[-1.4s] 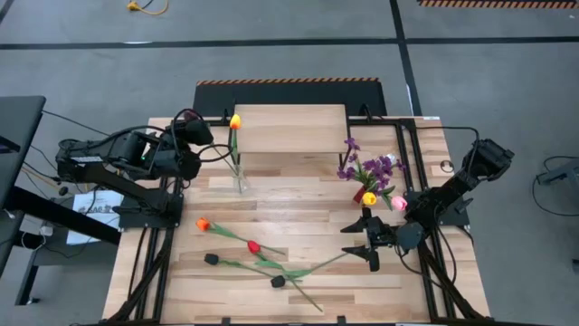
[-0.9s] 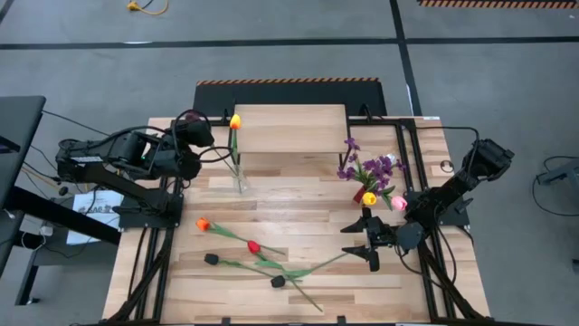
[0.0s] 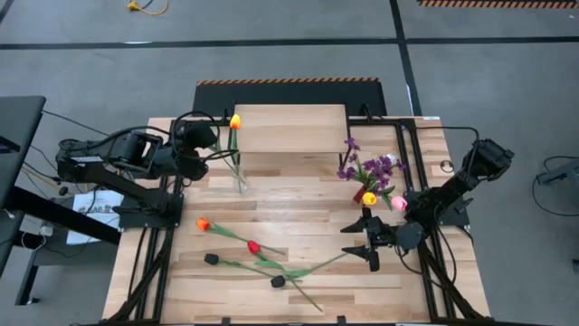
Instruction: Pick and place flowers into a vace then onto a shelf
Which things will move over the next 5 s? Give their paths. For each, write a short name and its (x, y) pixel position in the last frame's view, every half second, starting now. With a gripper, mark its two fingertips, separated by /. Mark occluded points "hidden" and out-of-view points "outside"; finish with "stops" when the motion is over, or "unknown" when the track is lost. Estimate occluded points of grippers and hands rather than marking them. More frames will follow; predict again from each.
dark maroon tulip: (220, 151) (226, 153) (233, 155) (236, 156) (227, 153) (223, 151) stops
robot's left gripper: (211, 130)/(205, 134) (211, 130)/(206, 135) (213, 125)/(206, 133) (208, 116)/(203, 128) (218, 161)/(216, 178) (221, 212)/(217, 228) (210, 216)/(208, 230) (208, 219)/(207, 232) (206, 223)/(205, 236) (210, 230)/(209, 236) (209, 231)/(209, 231)

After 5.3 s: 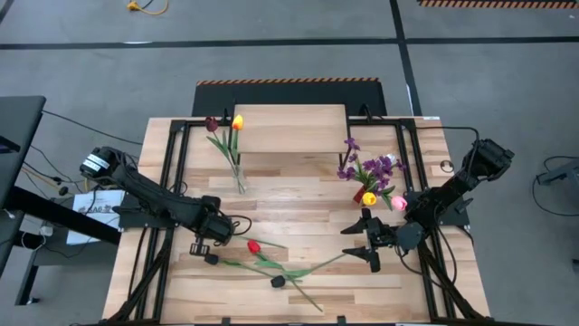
orange tulip: (237, 235) (235, 229) (233, 222) (232, 207) (232, 192) (229, 175) (216, 152) (210, 135) (210, 131) (219, 133) (213, 128)
robot's left gripper: (210, 230)/(210, 230) (208, 227)/(208, 227) (207, 207)/(207, 207) (218, 198)/(218, 198) (224, 185)/(224, 185) (219, 159)/(219, 159) (203, 132)/(203, 132) (196, 118)/(196, 118) (198, 113)/(198, 113) (207, 113)/(207, 113) (198, 108)/(198, 108)

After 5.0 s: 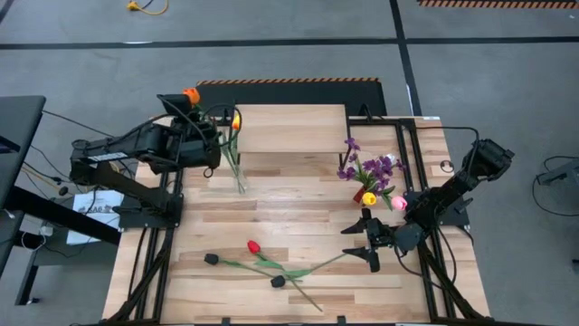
orange tulip: (213, 128) (214, 129) (214, 129) (215, 128) (218, 133) (223, 142) (226, 153) stops
robot's left gripper: (198, 108)/(198, 108) (198, 109)/(198, 109) (200, 110)/(200, 110) (199, 108)/(199, 108) (202, 114)/(202, 114) (208, 125)/(208, 125) (213, 143)/(213, 143) (214, 149)/(215, 158) (223, 177)/(222, 190) (237, 216)/(233, 228) (256, 224)/(251, 235)

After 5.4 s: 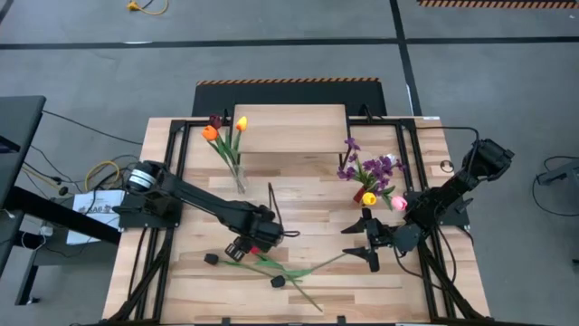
red tulip: (281, 272) (282, 272) (283, 272) (280, 268) (281, 254) (282, 230) (271, 210) (253, 217) (237, 238) (233, 218) (223, 156)
black tulip: (305, 271) (305, 271) (305, 271) (305, 270) (319, 271) (339, 275) (346, 279) stops
robot's left gripper: (257, 234)/(249, 244) (258, 241)/(250, 250) (256, 248)/(248, 257) (251, 248)/(248, 251) (241, 226)/(241, 226) (245, 211)/(245, 211) (234, 186)/(234, 186) (220, 220)/(220, 220) (212, 217)/(212, 217) (225, 180)/(225, 180) (189, 127)/(189, 127)
robot's right gripper: (342, 250)/(341, 233) (344, 252)/(342, 235) (344, 252)/(342, 235) (344, 252)/(342, 235) (344, 252)/(342, 235) (344, 252)/(342, 235) (343, 251)/(342, 234) (341, 247)/(341, 230) (340, 245)/(340, 229) (336, 235)/(338, 219) (334, 230)/(337, 215)

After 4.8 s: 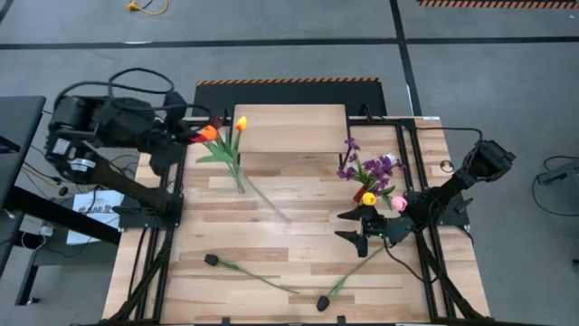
red tulip: (233, 169) (210, 135) (198, 125) (203, 122) (211, 123) (214, 125) (214, 126) stops
robot's left gripper: (203, 140)/(203, 140) (178, 112)/(178, 112) (159, 89)/(159, 89) (166, 88)/(166, 88) (186, 89)/(186, 89) (193, 96)/(193, 96) (194, 99)/(193, 99) stops

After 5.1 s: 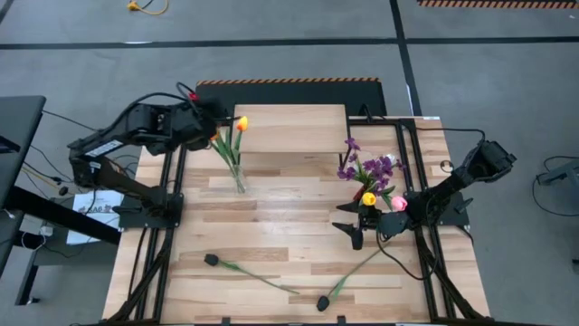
red tulip: (216, 131) (223, 140) (225, 147) (227, 153) (228, 157) stops
robot's left gripper: (198, 101)/(198, 101) (210, 115)/(209, 116) (220, 125)/(217, 128) (224, 124)/(215, 133) (220, 118)/(214, 131) (222, 140)/(223, 156) (221, 199)/(218, 215) (226, 225)/(225, 238) (230, 232)/(229, 244) (230, 241)/(229, 254) (231, 240)/(230, 252)

